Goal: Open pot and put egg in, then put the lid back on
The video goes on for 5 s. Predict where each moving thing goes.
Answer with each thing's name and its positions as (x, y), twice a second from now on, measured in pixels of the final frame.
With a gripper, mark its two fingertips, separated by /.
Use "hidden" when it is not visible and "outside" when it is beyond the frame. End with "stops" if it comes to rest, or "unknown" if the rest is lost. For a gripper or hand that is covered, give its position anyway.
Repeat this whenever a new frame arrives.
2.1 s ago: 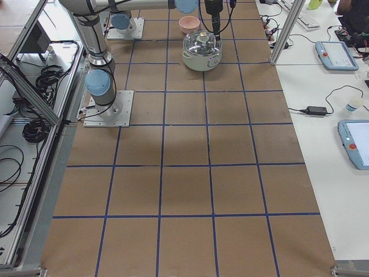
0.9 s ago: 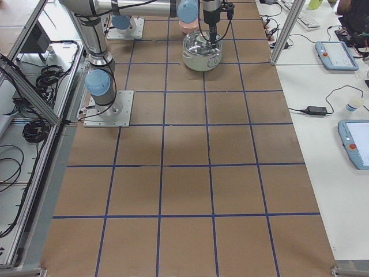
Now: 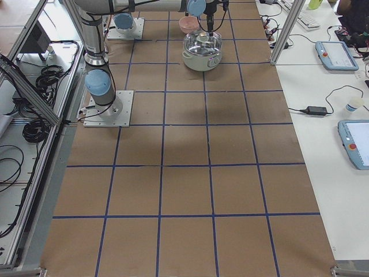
glass pot lid: (202, 43) (202, 43) (202, 43) (202, 43) (203, 42) (203, 42) (207, 43) (212, 44) (212, 48) (210, 52) (209, 52)
robot's left gripper: (186, 9)/(186, 16) (190, 16)/(189, 22) (190, 21)/(187, 28) (190, 23)/(187, 29) (190, 23)/(188, 28) (192, 23)/(186, 28) (193, 23)/(185, 28) (194, 24)/(185, 28) (194, 26)/(185, 29) stops
robot's right gripper: (211, 25)/(211, 35) (206, 24)/(205, 34) (205, 27)/(204, 37) (204, 30)/(203, 39) (203, 32)/(202, 40) (203, 33)/(203, 39) (206, 28)/(206, 33) (213, 30)/(212, 36) (212, 38)/(212, 44) (209, 41)/(209, 48) (208, 42)/(209, 48)

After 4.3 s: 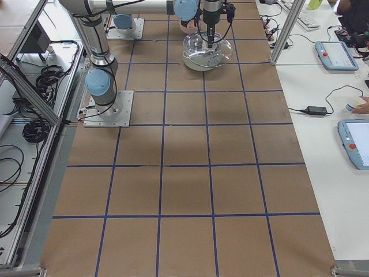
blue and white paper cup: (354, 104) hidden hidden hidden hidden hidden hidden hidden hidden (365, 103) (360, 103)
robot's left gripper: (194, 26)/(186, 30) (194, 28)/(187, 31) (194, 29)/(187, 31) (194, 29)/(187, 32) (194, 30)/(187, 32) (192, 30)/(188, 32) (195, 27)/(190, 30) (198, 18)/(194, 21) (205, 10)/(202, 13) (207, 16)/(206, 21) (209, 28)/(208, 33)

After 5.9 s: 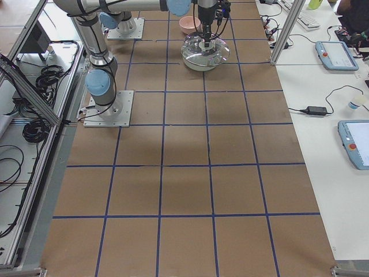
glass pot lid: (205, 50) (205, 46) (204, 44) (203, 41) (205, 39) (205, 38) (204, 39) stops
robot's left gripper: (207, 35)/(206, 41) (210, 27)/(207, 36) (209, 5)/(209, 14) outside outside stops
robot's right gripper: (206, 40)/(207, 46) (205, 36)/(206, 42) (203, 34)/(203, 41) (204, 30)/(204, 36) (205, 28)/(205, 33) (206, 28)/(205, 34) stops

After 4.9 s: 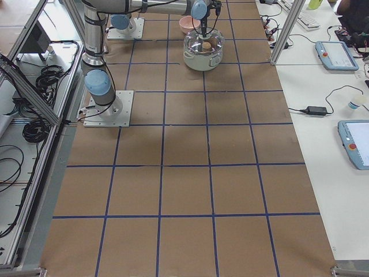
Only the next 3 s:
robot's right gripper: (205, 31)/(204, 37) (205, 30)/(205, 36) (209, 28)/(208, 36) (211, 28)/(211, 39) (210, 33)/(210, 45) (207, 31)/(208, 43) (206, 33)/(207, 44)

